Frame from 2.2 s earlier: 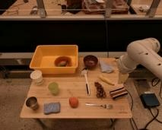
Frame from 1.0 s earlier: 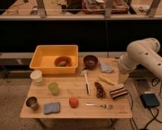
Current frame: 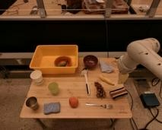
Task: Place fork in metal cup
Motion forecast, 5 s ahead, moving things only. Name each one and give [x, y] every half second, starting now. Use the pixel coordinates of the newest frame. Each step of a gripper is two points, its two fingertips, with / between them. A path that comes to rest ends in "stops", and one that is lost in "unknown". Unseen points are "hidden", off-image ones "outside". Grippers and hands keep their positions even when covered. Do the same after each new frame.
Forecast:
robot's right gripper: [119, 82]/[112, 64] [116, 90]/[110, 73] [114, 101]/[108, 83] [113, 101]/[107, 83] [111, 106]/[106, 88] [109, 111]/[104, 92] [105, 114]/[100, 96] [104, 116]/[98, 99] [103, 113]/[99, 101] [102, 112]/[99, 101] [101, 109]/[100, 104]

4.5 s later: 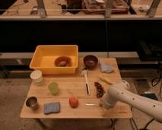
silver fork: [99, 106] [99, 106] [98, 107] [98, 107] [89, 103] [80, 98] [73, 94] stops
robot's right gripper: [102, 112]/[99, 101] [101, 109]/[100, 104] [101, 109]/[100, 104] [99, 107]/[97, 102] [91, 99]/[89, 94] [78, 94]/[74, 89] stops

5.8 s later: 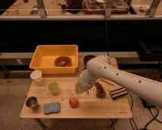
silver fork: [73, 95] [65, 92] [47, 94] [30, 99] [24, 103] [25, 105] [25, 104] [25, 105] [26, 104] [27, 104] [27, 105]
robot's right gripper: [78, 94]/[75, 89] [73, 90]/[70, 86] [53, 91]/[49, 87] [34, 94]/[28, 91] [31, 100]/[25, 97] [31, 100]/[26, 97] [31, 100]/[26, 98] [31, 101]/[26, 99] [31, 101]/[26, 98] [32, 101]/[27, 98] [34, 101]/[26, 98]

